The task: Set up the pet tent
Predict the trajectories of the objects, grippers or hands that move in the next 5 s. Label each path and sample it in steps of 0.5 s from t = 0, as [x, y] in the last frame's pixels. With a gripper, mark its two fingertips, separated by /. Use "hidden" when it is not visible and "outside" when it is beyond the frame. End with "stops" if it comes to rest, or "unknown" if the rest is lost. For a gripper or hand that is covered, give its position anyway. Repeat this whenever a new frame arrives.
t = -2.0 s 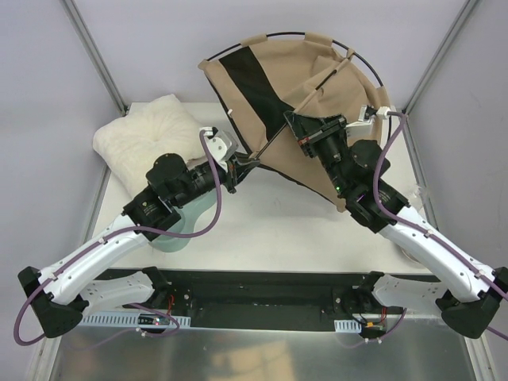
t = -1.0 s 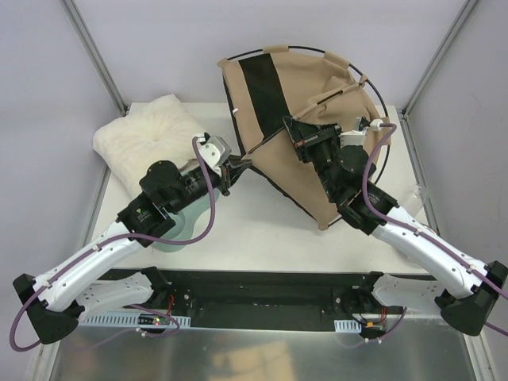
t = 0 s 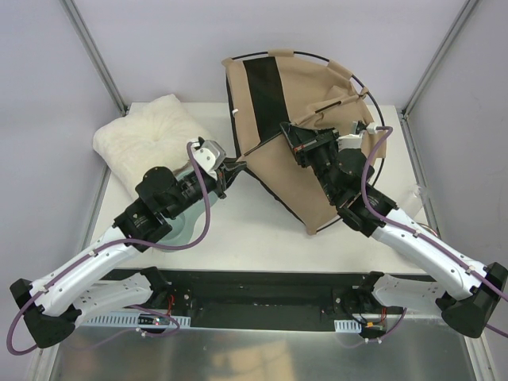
tan fabric pet tent with black poles: [302, 134] [301, 128] [298, 117] [292, 112] [285, 109] [288, 117] [292, 128] [293, 140] [291, 139] [296, 138] [298, 137]
robot's left gripper: [244, 160]/[244, 160] [243, 159]/[243, 159] [244, 147]/[244, 147] [240, 144]/[240, 144] [239, 143]/[239, 143] [233, 144]/[233, 144] [231, 139]/[231, 139] [230, 138]/[230, 138] [230, 138]/[230, 138] [232, 147]/[232, 147] [234, 164]/[234, 164]
robot's right gripper: [286, 124]/[286, 124] [285, 126]/[285, 126] [284, 125]/[284, 125] [277, 123]/[277, 123] [261, 123]/[261, 123] [263, 130]/[263, 130] [235, 153]/[250, 160] [239, 151]/[250, 158] [243, 145]/[248, 151] [247, 142]/[247, 143] [256, 139]/[256, 139]

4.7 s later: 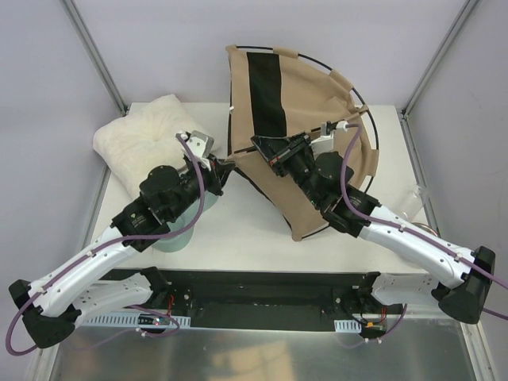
tan fabric pet tent with black poles: [298, 137] [298, 136] [298, 135] [298, 134] [296, 133] [293, 132] [286, 129] [276, 135] [272, 143] [270, 151] [269, 158]
robot's left gripper: [233, 160]/[233, 160] [234, 164]/[234, 164] [236, 165]/[236, 165] [237, 166]/[237, 166] [240, 168]/[240, 168] [239, 175]/[239, 175] [236, 178]/[236, 178] [227, 181]/[234, 187] [209, 157]/[225, 169] [229, 143]/[252, 152] [233, 125]/[251, 127]
robot's right gripper: [255, 138]/[255, 138] [255, 141]/[256, 141] [252, 145]/[252, 145] [249, 147]/[250, 147] [248, 147]/[248, 147] [243, 151]/[243, 151] [236, 156]/[237, 156] [229, 169]/[230, 169] [234, 201]/[235, 201] [239, 213]/[239, 213] [235, 223]/[235, 222]

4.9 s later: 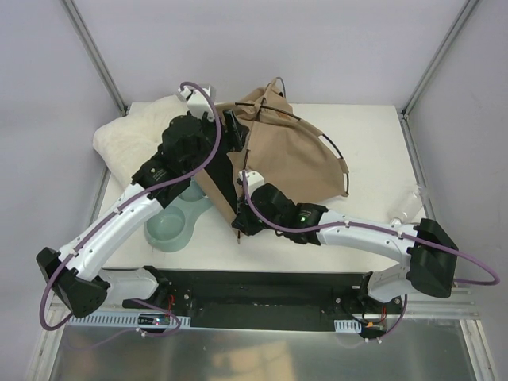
tan fabric pet tent with black poles: [269, 158] [269, 160] [268, 162] [267, 170] [265, 180] [259, 189] [249, 205] [245, 230] [253, 220] [257, 189] [264, 134]
robot's left gripper: [229, 125]/[248, 127] [244, 121]/[258, 124] [251, 136]/[253, 137] [254, 136]/[254, 136] [256, 137]/[257, 138] [255, 144]/[255, 144] [236, 176]/[237, 176] [230, 190]/[230, 191] [227, 180]/[230, 194] [191, 139]/[216, 160] [167, 128]/[198, 139]
robot's right gripper: [234, 223]/[235, 222] [235, 225]/[236, 224] [234, 226]/[234, 226] [238, 225]/[257, 210] [283, 194]/[303, 179] [313, 153]/[332, 141] [291, 157]/[307, 135] [282, 179]/[285, 170] [283, 182]/[283, 182] [285, 151]/[285, 151] [302, 100]/[302, 100]

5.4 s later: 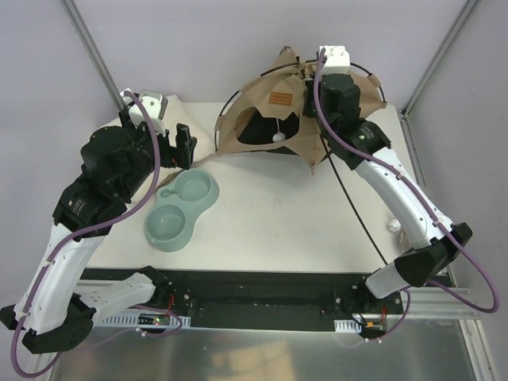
tan fabric pet tent with black poles: [298, 111] [293, 105] [304, 119] [302, 127] [301, 134] [299, 142] [299, 141] [300, 136] [307, 129] [321, 129] [323, 128]
robot's left gripper: [164, 126]/[195, 136] [164, 127]/[196, 137] [176, 135]/[206, 145] [186, 141]/[214, 151] [255, 188]/[269, 196] [284, 206]/[297, 212] [295, 215]/[295, 215] [292, 202]/[292, 202] [295, 183]/[295, 183] [297, 176]/[297, 176] [298, 172]/[298, 172]
robot's right gripper: [309, 91]/[309, 91] [315, 61]/[315, 61] [316, 83]/[316, 83] [320, 111]/[320, 111] [318, 118]/[318, 118] [315, 115]/[315, 115] [312, 114]/[317, 117] [319, 123]/[338, 133] [289, 201]/[302, 203] [274, 206]/[285, 206] [265, 201]/[273, 203]

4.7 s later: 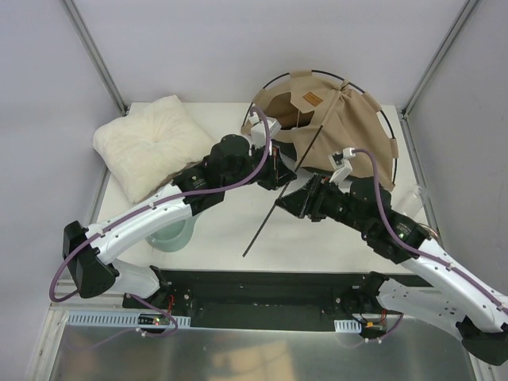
tan fabric pet tent with black poles: [321, 129] [324, 127] [324, 127] [323, 128] [320, 125] [321, 121] [325, 117] [327, 115] [327, 115] [327, 115] [317, 114]
robot's left gripper: [297, 174]/[297, 174] [297, 171]/[297, 171] [295, 166]/[298, 167] [266, 143]/[286, 154] [243, 160]/[263, 165] [282, 154]/[297, 166] [289, 136]/[305, 150] [301, 130]/[315, 143] [307, 133]/[315, 141] [312, 141]/[312, 141] [310, 143]/[310, 143]
robot's right gripper: [276, 201]/[286, 202] [266, 199]/[267, 199] [268, 201]/[268, 201] [270, 203]/[270, 203] [271, 193]/[271, 193] [275, 172]/[275, 172] [275, 164]/[275, 164] [277, 158]/[277, 158] [276, 159]/[276, 159] [277, 158]/[277, 158] [287, 168]/[287, 169]

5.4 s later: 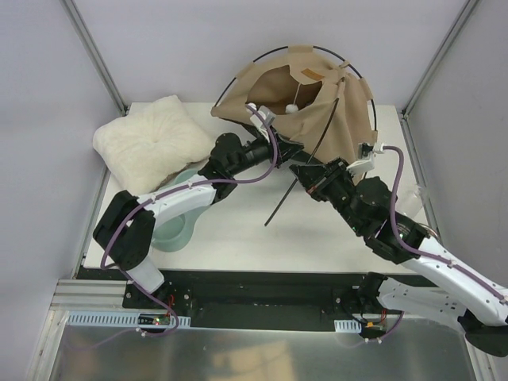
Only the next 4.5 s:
tan fabric pet tent with black poles: [302, 111] [302, 107] [305, 113] [305, 111] [301, 108] [299, 108] [301, 107] [301, 107] [285, 105] [281, 105]
robot's left gripper: [304, 145]/[304, 145] [292, 155]/[292, 155] [281, 171]/[281, 171] [273, 168]/[273, 168] [268, 170]/[268, 170] [267, 167]/[267, 167] [266, 167]/[266, 167] [263, 165]/[263, 165] [257, 167]/[257, 167] [256, 166]/[256, 166]
robot's right gripper: [294, 165]/[294, 165] [299, 148]/[299, 148] [309, 130]/[309, 130] [298, 128]/[298, 128] [280, 132]/[282, 134] [259, 156]/[266, 158] [262, 158]/[262, 158] [276, 145]/[276, 145] stops

